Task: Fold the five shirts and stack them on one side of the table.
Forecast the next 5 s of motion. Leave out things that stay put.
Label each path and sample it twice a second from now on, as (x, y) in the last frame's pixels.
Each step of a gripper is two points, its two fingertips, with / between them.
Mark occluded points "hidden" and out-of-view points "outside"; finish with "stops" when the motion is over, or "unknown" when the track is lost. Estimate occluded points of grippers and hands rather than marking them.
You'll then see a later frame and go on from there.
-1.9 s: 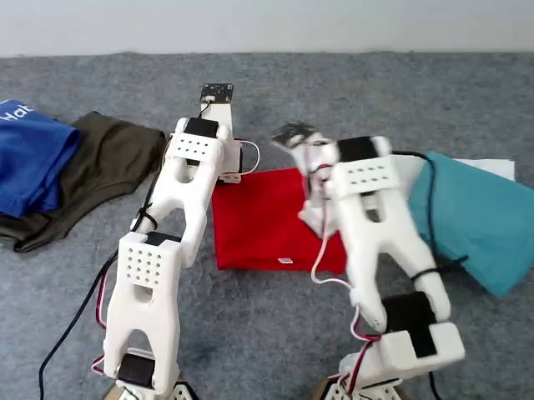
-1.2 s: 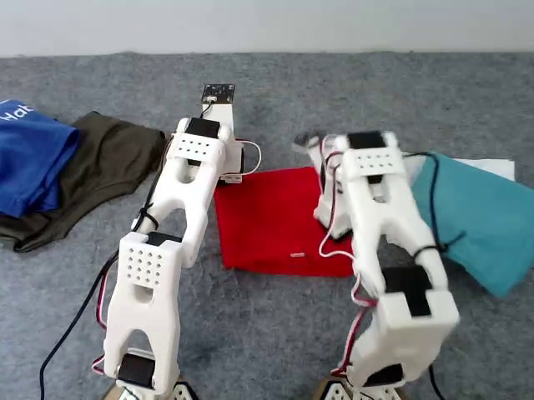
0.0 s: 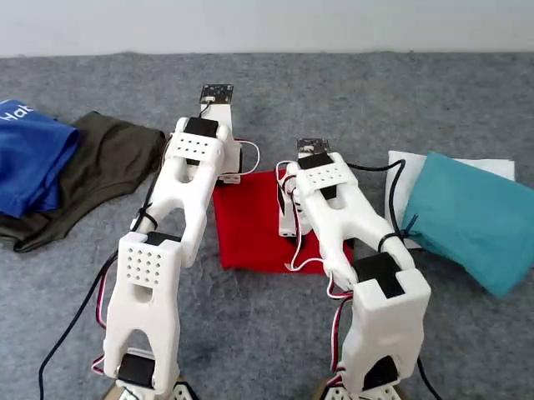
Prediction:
red folded shirt: (284, 220) (282, 219) (281, 218) (281, 218) (282, 218) (284, 216) (301, 194) (378, 161) (447, 184) (452, 201) (450, 212)
left gripper: (217, 189)/(221, 189) (216, 187)/(221, 187) (201, 184)/(215, 182) (195, 188)/(228, 176) (203, 197)/(241, 181) (216, 195)/(236, 187) (246, 169)/(254, 167) (321, 125)/(327, 125) (390, 150)/(395, 151) (400, 165)/(408, 167) (371, 140)/(396, 147)
right gripper: (305, 243)/(297, 247) (310, 240)/(301, 244) (311, 238)/(303, 242) (311, 238)/(303, 242) (311, 238)/(303, 242) (312, 238)/(303, 242) (335, 209)/(327, 212) (416, 182)/(408, 183) (483, 210)/(476, 210) (487, 231)/(481, 230) (497, 236)/(486, 233)

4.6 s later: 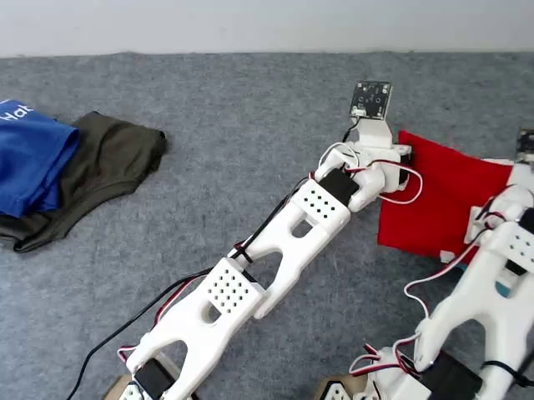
blue printed shirt: (23, 157) (23, 157) (23, 157) (23, 157) (23, 157) (23, 157) (25, 153) (101, 152) (287, 159) (268, 204) (134, 255)
left gripper: (399, 167)/(409, 168) (335, 134)/(360, 140) (154, 121)/(171, 121) (0, 157)/(4, 146) (0, 171)/(6, 158) (0, 176)/(2, 169) (1, 142)/(5, 138) (74, 115)/(80, 113) (252, 109)/(260, 111) (224, 202)/(230, 206) (92, 255)/(97, 258)
right gripper: (486, 234)/(479, 233) (499, 229)/(486, 226) (493, 195)/(475, 191) (438, 168)/(415, 167) (420, 175)/(396, 177) (408, 181)/(383, 186) (407, 182)/(382, 187) (408, 181)/(383, 185) (409, 178)/(384, 182) (412, 159)/(387, 163) (370, 168)/(346, 173)

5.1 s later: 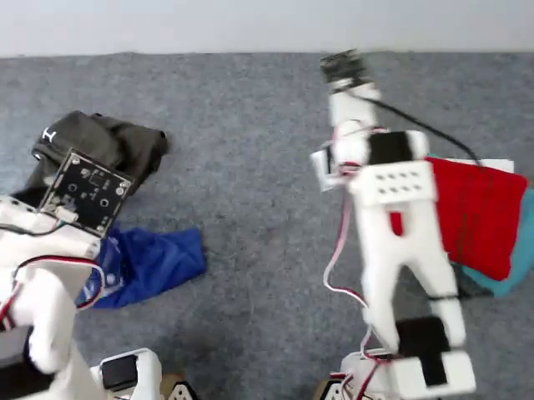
blue printed shirt: (104, 265) (98, 272) (93, 278) (117, 267) (174, 241) (200, 231) (210, 220) (218, 210) (219, 260) (205, 267) (203, 272)
left gripper: (63, 262)/(68, 265) (28, 258)/(33, 261) (0, 258)/(2, 262) (18, 242)/(29, 243) (103, 221)/(128, 219) (181, 264)/(205, 272) (186, 254)/(194, 256) (147, 220)/(155, 222) (133, 262)/(145, 265) (123, 278)/(150, 276) (112, 285)/(146, 281)
right gripper: (359, 171)/(335, 177) (251, 216)/(235, 228) (164, 255)/(158, 267) (211, 220)/(206, 225) (297, 169)/(291, 171) (324, 164)/(318, 166) (335, 162)/(329, 164) (339, 183)/(334, 189) (338, 258)/(334, 274) (260, 234)/(254, 244) (236, 227)/(230, 234)

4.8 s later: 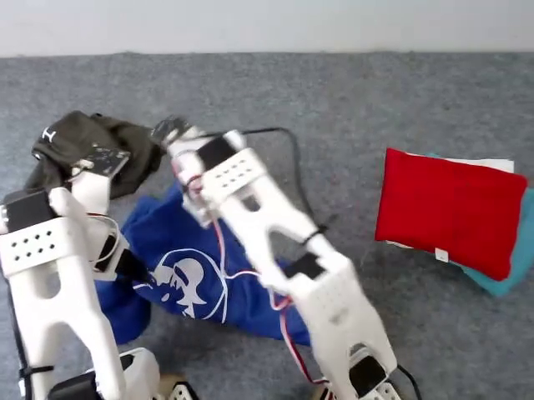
blue printed shirt: (196, 271) (212, 273) (229, 275) (232, 276) (232, 277) (232, 277) (232, 277) (234, 275) (249, 255) (272, 224) (274, 226)
left gripper: (117, 288)/(154, 282) (105, 282)/(135, 279) (93, 276)/(116, 277) (90, 275)/(113, 277) (90, 275)/(113, 277) (90, 275)/(113, 277) (91, 276)/(113, 278) (93, 279)/(115, 281) (95, 265)/(118, 266) (125, 259)/(148, 262) (175, 261)/(198, 274)
right gripper: (214, 219)/(207, 226) (269, 239)/(263, 246) (324, 259)/(320, 265) (327, 244)/(323, 257) (317, 221)/(313, 242) (294, 212)/(288, 230) (276, 206)/(269, 220) (281, 204)/(276, 209) (303, 151)/(297, 154) (334, 79)/(327, 81) (341, 88)/(334, 90)

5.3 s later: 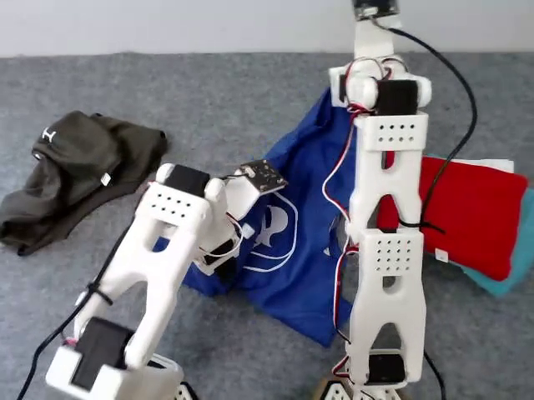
blue printed shirt: (275, 227) (275, 227) (275, 227) (275, 227) (275, 226) (273, 222) (262, 208) (239, 179) (242, 200) (209, 190) (209, 171)
left gripper: (204, 262)/(228, 282) (204, 259)/(229, 278) (198, 260)/(221, 277) (199, 256)/(221, 272) (203, 261)/(216, 270) (193, 247)/(200, 250) (162, 183)/(170, 185) (36, 154)/(42, 153) (0, 225)/(0, 222) (7, 133)/(15, 131) (7, 140)/(15, 137)
right gripper: (345, 93)/(339, 95) (349, 93)/(342, 94) (350, 93)/(343, 94) (350, 93)/(343, 94) (350, 93)/(343, 94) (350, 90)/(344, 92) (353, 79)/(347, 81) (406, 20)/(397, 21) (517, 10)/(507, 8) (331, 0)/(322, 3) (331, 0)/(322, 0)

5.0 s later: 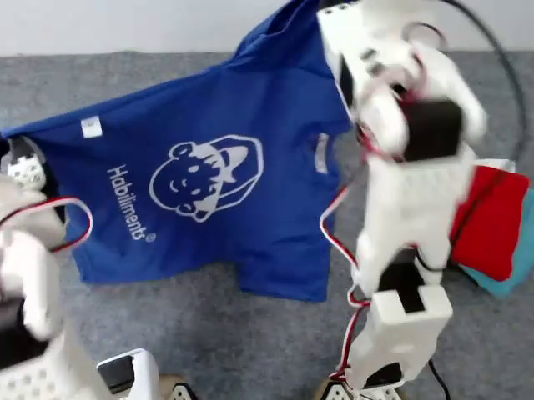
blue printed shirt: (209, 171) (257, 242) (246, 246) (209, 183) (217, 188) (224, 209) (230, 229) (229, 241) (195, 245) (168, 274) (167, 283)
left gripper: (7, 140)/(15, 137) (1, 263)/(2, 258) (0, 245)/(3, 241) (33, 112)/(42, 109) (82, 129)/(88, 128) (93, 178)/(99, 178) (104, 228)/(110, 228) (91, 258)/(98, 258) (33, 203)/(41, 203) (22, 201)/(30, 200) (50, 223)/(58, 222)
right gripper: (331, 0)/(322, 0) (500, 90)/(499, 90) (484, 0)/(469, 0) (321, 12)/(313, 14) (317, 53)/(310, 56) (324, 125)/(317, 129) (330, 197)/(325, 201) (346, 252)/(335, 263) (382, 174)/(357, 189) (317, 152)/(296, 167) (225, 233)/(217, 254)

